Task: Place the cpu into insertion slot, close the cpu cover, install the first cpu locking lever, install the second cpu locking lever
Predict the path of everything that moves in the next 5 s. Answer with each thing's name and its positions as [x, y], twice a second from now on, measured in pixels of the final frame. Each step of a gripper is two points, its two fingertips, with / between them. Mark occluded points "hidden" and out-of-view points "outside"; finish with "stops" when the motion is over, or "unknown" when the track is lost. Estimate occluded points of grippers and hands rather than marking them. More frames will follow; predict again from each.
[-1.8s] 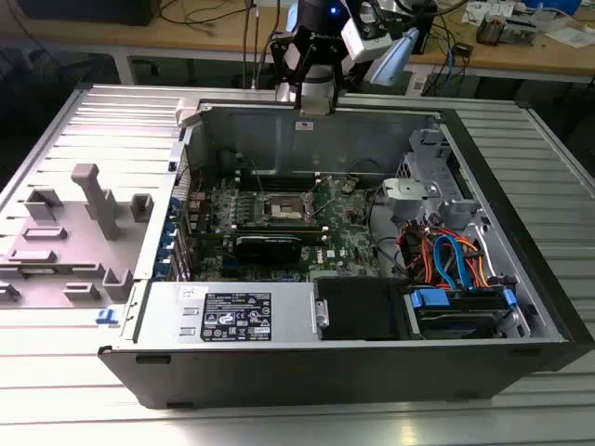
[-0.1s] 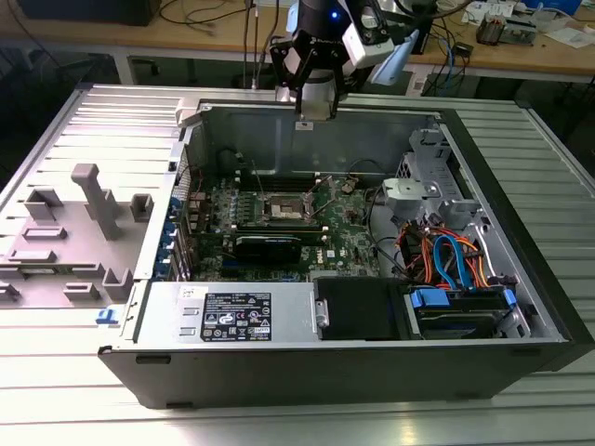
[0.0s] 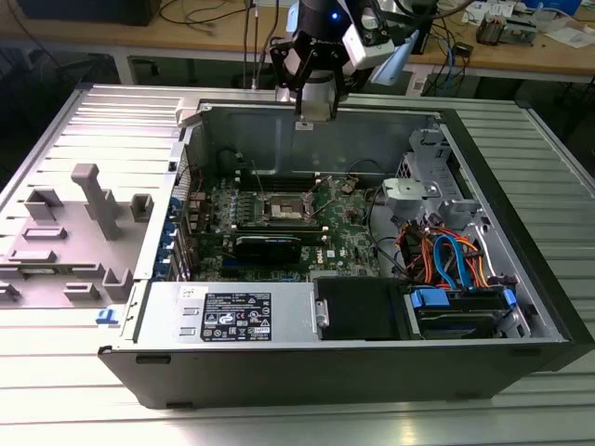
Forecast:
gripper: [330, 113]/[300, 111] [330, 115]/[300, 113] [330, 115]/[300, 113] [330, 115]/[300, 113] [331, 116]/[300, 114] [332, 118]/[301, 114] [332, 120]/[302, 115] [333, 122]/[303, 116] [333, 123]/[303, 117] stops

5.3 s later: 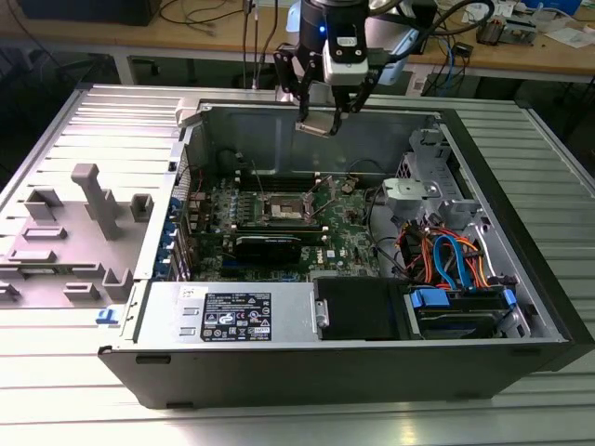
silver CPU chip: [318, 124] [318, 124] [319, 125] [319, 126] [319, 128] [319, 129] [319, 130] [320, 131] [320, 133] stops
gripper: [334, 128]/[305, 120] [334, 129]/[306, 120] [334, 131]/[307, 121] [334, 133]/[307, 122] [334, 133]/[307, 122] [334, 135]/[307, 124] [334, 137]/[308, 126] [334, 139]/[309, 127] [334, 141]/[310, 128] stops

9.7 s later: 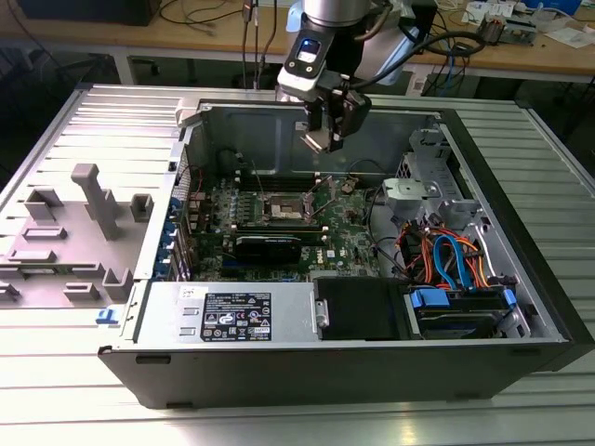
gripper: [333, 148]/[315, 132] [332, 150]/[317, 132] [331, 152]/[318, 134] [330, 153]/[320, 135] [330, 153]/[320, 135] [330, 153]/[320, 135] [330, 153]/[320, 135] [330, 154]/[321, 135] [329, 157]/[322, 137] [325, 159]/[318, 140] [322, 162]/[317, 143]

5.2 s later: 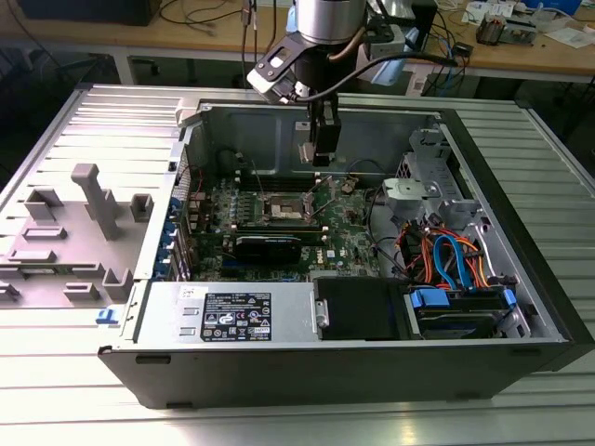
silver CPU chip: [314, 152] [311, 155] [309, 157] [306, 159] [306, 159] [304, 160] [300, 163] [299, 164] [298, 166] stops
gripper: [320, 163]/[317, 144] [316, 166]/[314, 147] [311, 169]/[310, 149] [309, 169]/[308, 150] [309, 170]/[308, 150] [308, 170]/[307, 151] [305, 173]/[302, 154] [303, 177]/[300, 157] stops

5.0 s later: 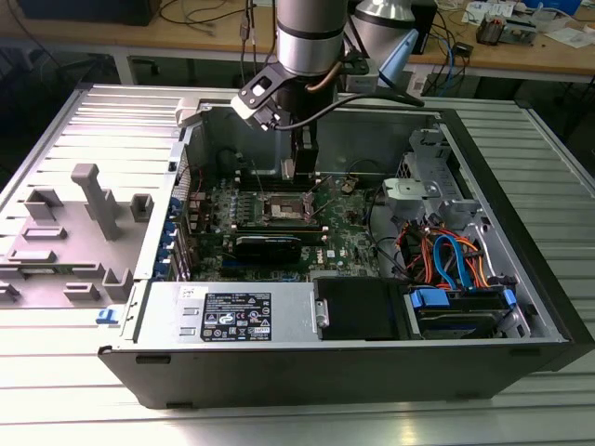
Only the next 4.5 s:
silver CPU chip: [297, 169] [296, 170] [295, 172] [294, 173] [293, 175] [293, 177] [292, 179] [291, 183] [289, 187] [288, 189]
gripper: [300, 181]/[298, 161] [300, 182]/[297, 162] [299, 183]/[297, 163] [298, 184]/[295, 165] [297, 187]/[295, 167] [297, 188]/[295, 169] [297, 189]/[295, 170] [296, 194]/[294, 175] [293, 199]/[292, 180] [292, 202]/[290, 183]

